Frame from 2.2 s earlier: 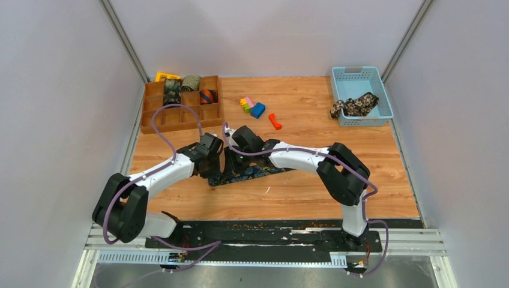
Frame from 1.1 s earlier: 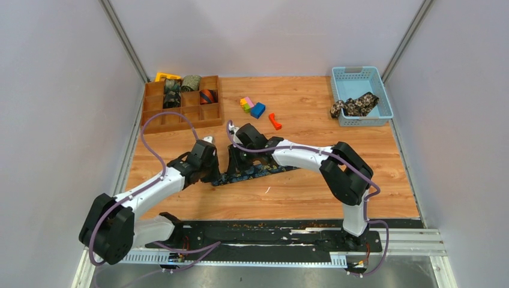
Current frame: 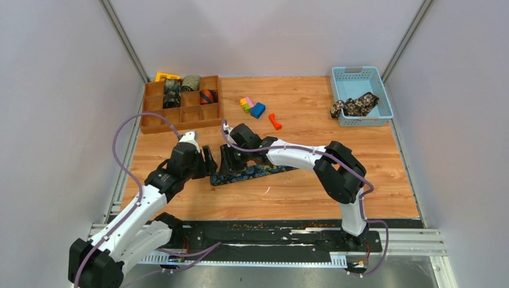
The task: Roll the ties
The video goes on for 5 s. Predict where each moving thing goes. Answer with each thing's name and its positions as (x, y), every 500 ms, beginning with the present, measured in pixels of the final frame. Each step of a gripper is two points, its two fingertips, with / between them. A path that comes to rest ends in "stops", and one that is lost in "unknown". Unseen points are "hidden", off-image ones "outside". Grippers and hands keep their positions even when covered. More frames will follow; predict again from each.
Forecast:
dark blue floral tie: (282, 165) (282, 165) (282, 165) (282, 165) (282, 165) (282, 165) (283, 165) (284, 164) (289, 172) (292, 181) (290, 181)
robot's left gripper: (202, 168)/(216, 165) (197, 177)/(209, 173) (200, 179)/(210, 176) (205, 179)/(214, 176) (210, 181)/(217, 178) (213, 178)/(218, 176) (216, 176)/(218, 175) (217, 177)/(219, 176) (218, 177)/(221, 177) (221, 179)/(223, 179) (217, 176)/(220, 176)
robot's right gripper: (220, 174)/(224, 172) (219, 174)/(223, 173) (221, 176)/(223, 175) (222, 175)/(224, 175) (222, 175)/(224, 174) (223, 174)/(225, 173) (224, 172)/(228, 171) (260, 157)/(263, 156) (273, 167)/(276, 166) (279, 170)/(283, 169) (237, 169)/(241, 168)

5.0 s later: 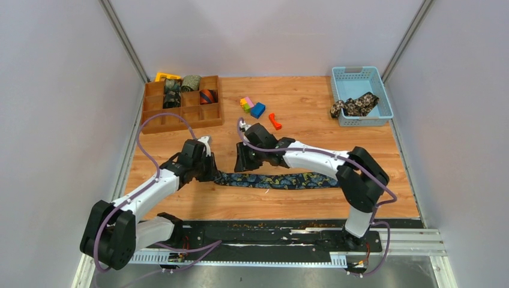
robot's left gripper: (217, 176)/(219, 176) (214, 175)/(217, 175) (212, 173)/(215, 173) (211, 172)/(214, 172) (210, 173)/(213, 174) (217, 173)/(220, 174) (222, 174)/(230, 178) (229, 175)/(240, 179) (228, 171)/(241, 174) (207, 169)/(220, 168) (204, 175)/(216, 174)
robot's right gripper: (236, 170)/(240, 169) (222, 178)/(224, 178) (221, 177)/(223, 176) (219, 173)/(221, 173) (246, 163)/(251, 162) (264, 156)/(270, 156) (266, 158)/(272, 158) (266, 159)/(272, 158) (263, 160)/(270, 160) (245, 164)/(251, 163) (224, 173)/(228, 172)

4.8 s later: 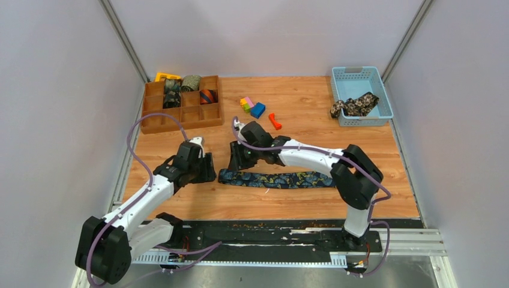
robot's left gripper: (203, 177)/(216, 176) (205, 175)/(218, 173) (211, 172)/(224, 171) (218, 172)/(228, 172) (226, 172)/(231, 172) (224, 173)/(228, 173) (217, 172)/(221, 173) (215, 171)/(220, 172) (216, 169)/(220, 171) (222, 169)/(225, 172) (224, 169)/(231, 174)
robot's right gripper: (229, 170)/(234, 168) (228, 175)/(231, 174) (232, 174)/(235, 173) (233, 174)/(235, 173) (234, 173)/(237, 173) (236, 171)/(240, 171) (244, 169)/(249, 168) (260, 163)/(265, 163) (270, 161)/(279, 161) (274, 159)/(285, 159) (274, 160)/(285, 160)

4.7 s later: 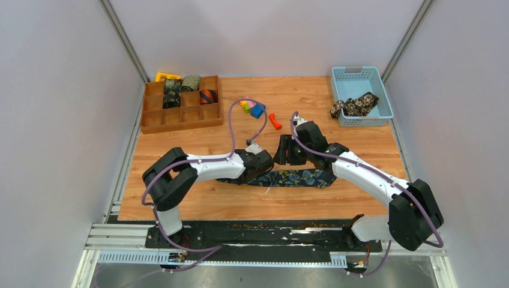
robot's left gripper: (222, 169)/(228, 173) (225, 170)/(233, 176) (235, 172)/(243, 176) (232, 167)/(241, 170) (213, 163)/(225, 165) (205, 170)/(218, 171) (212, 169)/(224, 169) (218, 171)/(229, 171) (218, 172)/(229, 171) (224, 172)/(232, 172) (226, 172)/(231, 171)
robot's right gripper: (274, 159)/(285, 159) (274, 160)/(286, 160) (274, 161)/(285, 161) (266, 161)/(276, 161) (247, 163)/(256, 162) (231, 168)/(234, 167) (231, 170)/(232, 170) (232, 170)/(233, 169) stops

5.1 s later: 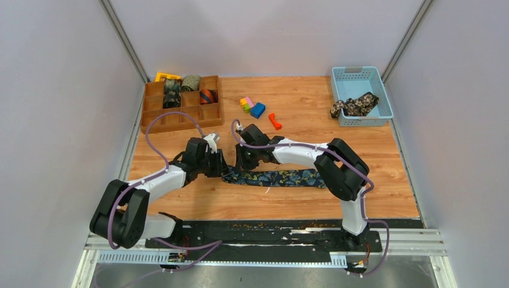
dark blue floral tie: (280, 178) (274, 176) (269, 175) (266, 175) stops
robot's left gripper: (226, 172)/(230, 171) (219, 171)/(223, 171) (213, 171)/(218, 171) (210, 172)/(215, 172) (208, 172)/(213, 173) (210, 170)/(215, 172) (217, 170)/(222, 173) (226, 171)/(235, 176) (224, 168)/(235, 172) (197, 165)/(210, 165) (199, 170)/(211, 169)
robot's right gripper: (236, 171)/(236, 171) (237, 167)/(239, 167) (241, 167)/(246, 166) (250, 165)/(257, 165) (257, 162)/(265, 161) (262, 163)/(270, 162) (267, 162)/(275, 162) (268, 161)/(276, 160) (261, 160)/(268, 160) (232, 170)/(237, 170) (221, 173)/(225, 172)

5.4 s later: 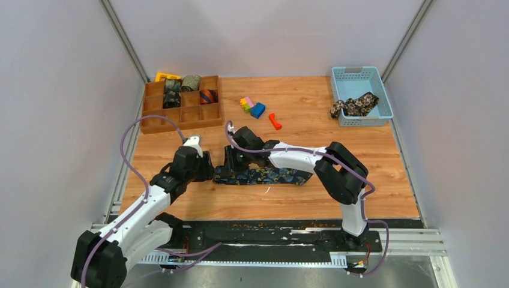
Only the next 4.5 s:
robot's left gripper: (203, 170)/(214, 169) (208, 170)/(220, 170) (211, 171)/(223, 171) (218, 173)/(227, 172) (224, 171)/(230, 171) (219, 170)/(224, 170) (217, 169)/(222, 170) (215, 168)/(221, 169) (218, 166)/(223, 167) (226, 165)/(231, 167)
robot's right gripper: (222, 174)/(226, 174) (226, 175)/(229, 174) (230, 175)/(232, 175) (231, 174)/(233, 174) (232, 174)/(234, 174) (233, 171)/(235, 170) (241, 171)/(246, 170) (250, 164)/(265, 161) (260, 163)/(275, 159) (265, 160)/(282, 155)

